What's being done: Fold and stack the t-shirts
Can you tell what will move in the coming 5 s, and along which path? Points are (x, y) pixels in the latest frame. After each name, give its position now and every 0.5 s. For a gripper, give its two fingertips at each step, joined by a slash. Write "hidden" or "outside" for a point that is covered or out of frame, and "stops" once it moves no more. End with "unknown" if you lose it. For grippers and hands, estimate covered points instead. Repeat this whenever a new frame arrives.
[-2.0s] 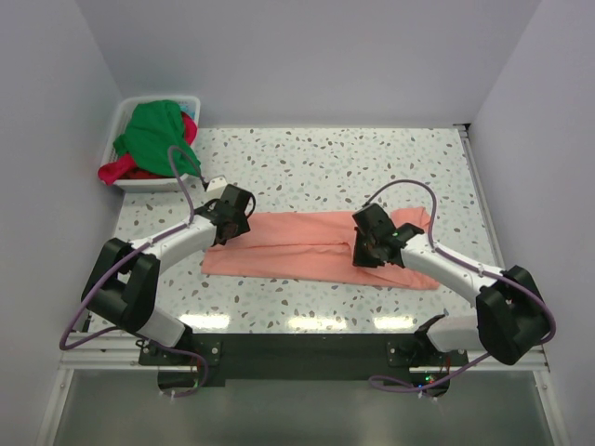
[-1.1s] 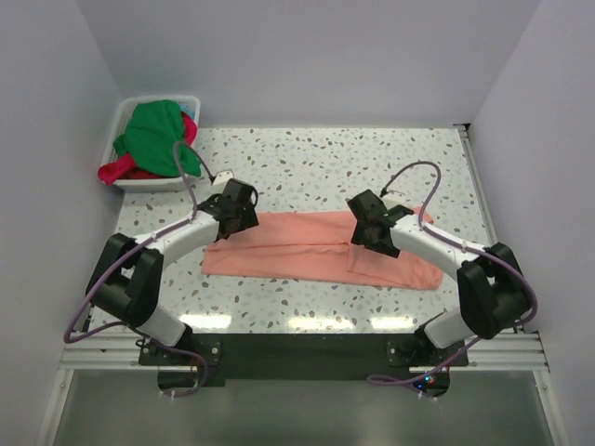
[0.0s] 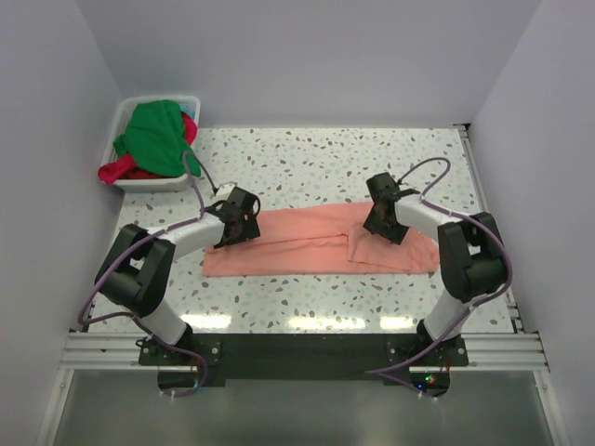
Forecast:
salmon pink t-shirt: (321, 241) (316, 231) (310, 225) (310, 223) (312, 222) (314, 221) (317, 222) (321, 223) (325, 224) (323, 227) (320, 230)
robot's left gripper: (225, 242)/(250, 234) (224, 245)/(249, 236) (225, 249)/(250, 240) (229, 251)/(255, 246) (224, 240)/(252, 236) (221, 251)/(248, 248) (230, 256)/(258, 254) (251, 281)/(280, 284) (262, 297)/(291, 305) (258, 273)/(290, 276) (258, 219)/(287, 216)
robot's right gripper: (374, 232)/(392, 241) (371, 211)/(388, 217) (362, 193)/(376, 196) (364, 182)/(379, 183) (370, 181)/(387, 185) (365, 196)/(382, 201) (361, 189)/(378, 192) (358, 179)/(375, 181) (357, 180)/(374, 181) (355, 164)/(376, 166) (343, 214)/(365, 215)

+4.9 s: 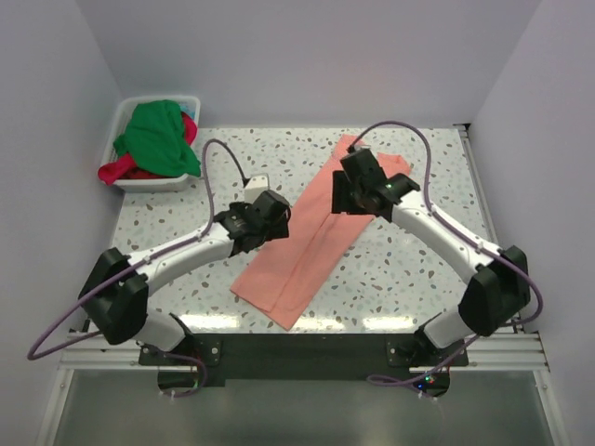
salmon pink t-shirt: (320, 230) (320, 230) (320, 230) (320, 230) (320, 230) (313, 232) (307, 231) (302, 230) stops
robot's left gripper: (251, 230)/(280, 227) (288, 190)/(315, 191) (306, 177)/(331, 183) (317, 183)/(339, 192) (316, 183)/(338, 192) (296, 184)/(321, 186) (281, 184)/(307, 182) (272, 189)/(297, 185) (285, 163)/(312, 160) (290, 172)/(316, 171) (281, 172)/(307, 169)
robot's right gripper: (336, 207)/(357, 207) (341, 249)/(362, 248) (307, 276)/(327, 269) (287, 279)/(306, 271) (285, 287)/(303, 277) (291, 296)/(309, 285) (312, 304)/(329, 292) (314, 300)/(332, 288) (296, 314)/(313, 300) (291, 320)/(307, 306) (306, 329)/(320, 315)

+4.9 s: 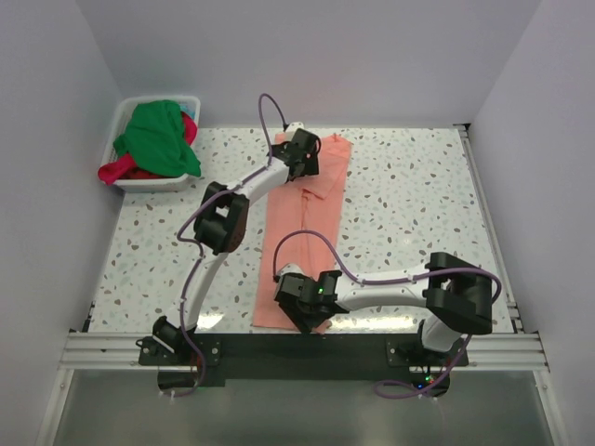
robot's left gripper: (283, 172)/(308, 169) (272, 170)/(298, 165) (265, 166)/(291, 160) (247, 169)/(276, 163) (241, 245)/(269, 241) (251, 281)/(274, 279) (264, 320)/(281, 320) (263, 322)/(277, 321) (262, 319)/(276, 316) (258, 324)/(270, 321) (257, 320)/(265, 318)
robot's right gripper: (304, 328)/(319, 314) (313, 330)/(326, 317) (316, 330)/(329, 317) (316, 306)/(333, 296) (327, 299)/(344, 295) (324, 304)/(335, 302) (329, 309)/(339, 307) (324, 307)/(333, 306) (323, 307)/(332, 305) (320, 310)/(328, 308) (319, 311)/(328, 309)

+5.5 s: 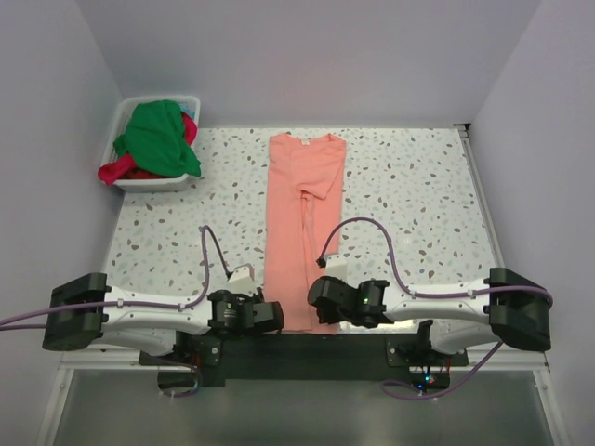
robot's left gripper: (260, 321)/(269, 318) (264, 320)/(265, 320) (262, 320)/(263, 320) (254, 321)/(255, 320) stops
robot's right gripper: (318, 313)/(325, 311) (316, 314)/(324, 312) (320, 322)/(324, 321) (325, 322)/(325, 322) (333, 324)/(333, 324) (344, 325)/(348, 325) (337, 322)/(353, 320) (318, 329)/(332, 325) (318, 333)/(330, 329) (323, 332)/(323, 332) (332, 334)/(332, 334)

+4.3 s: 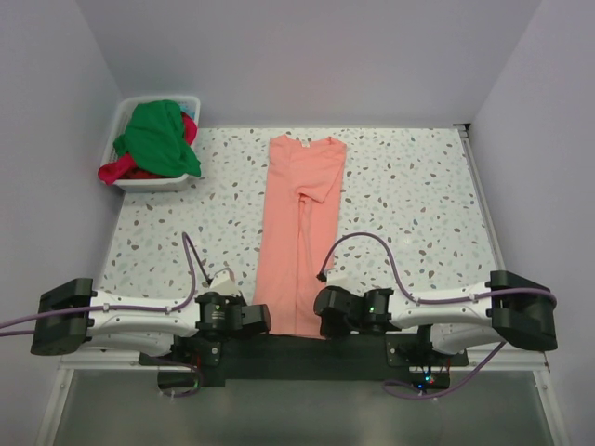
salmon pink t-shirt: (300, 237) (301, 238) (302, 237) (302, 231) (303, 220) (304, 209) (304, 203) (303, 197) stops
robot's left gripper: (250, 322)/(251, 322) (250, 322)/(251, 322) (255, 321)/(256, 321) (259, 312)/(260, 312) (259, 289)/(260, 288) (262, 251)/(263, 251) (266, 215)/(267, 215) (267, 196)/(267, 196) (257, 184)/(276, 179) (253, 185)/(269, 181) (263, 198)/(264, 198)
robot's right gripper: (322, 332)/(323, 332) (331, 333)/(331, 333) (332, 330)/(332, 330) (336, 308)/(336, 308) (338, 288)/(338, 288) (341, 256)/(341, 256) (336, 222)/(336, 222) (332, 199)/(332, 199) (329, 189)/(335, 190) (328, 191)/(332, 192) (325, 207)/(330, 206)

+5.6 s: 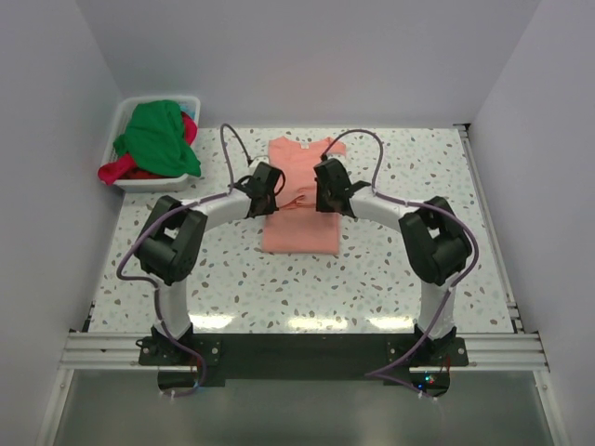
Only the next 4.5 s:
robot's left gripper: (267, 208)/(267, 208) (268, 191)/(268, 191) (266, 181)/(266, 181) (260, 207)/(266, 207) (268, 211)/(271, 210) (273, 204)/(276, 203) (266, 186)/(269, 186) (260, 164)/(264, 163) (255, 193)/(265, 191) (248, 221)/(259, 218)
robot's right gripper: (320, 205)/(324, 205) (317, 197)/(319, 197) (316, 181)/(318, 181) (322, 203)/(333, 202) (319, 205)/(329, 204) (315, 207)/(325, 207) (308, 188)/(316, 187) (309, 170)/(318, 170) (327, 186)/(344, 185) (333, 220)/(353, 220)

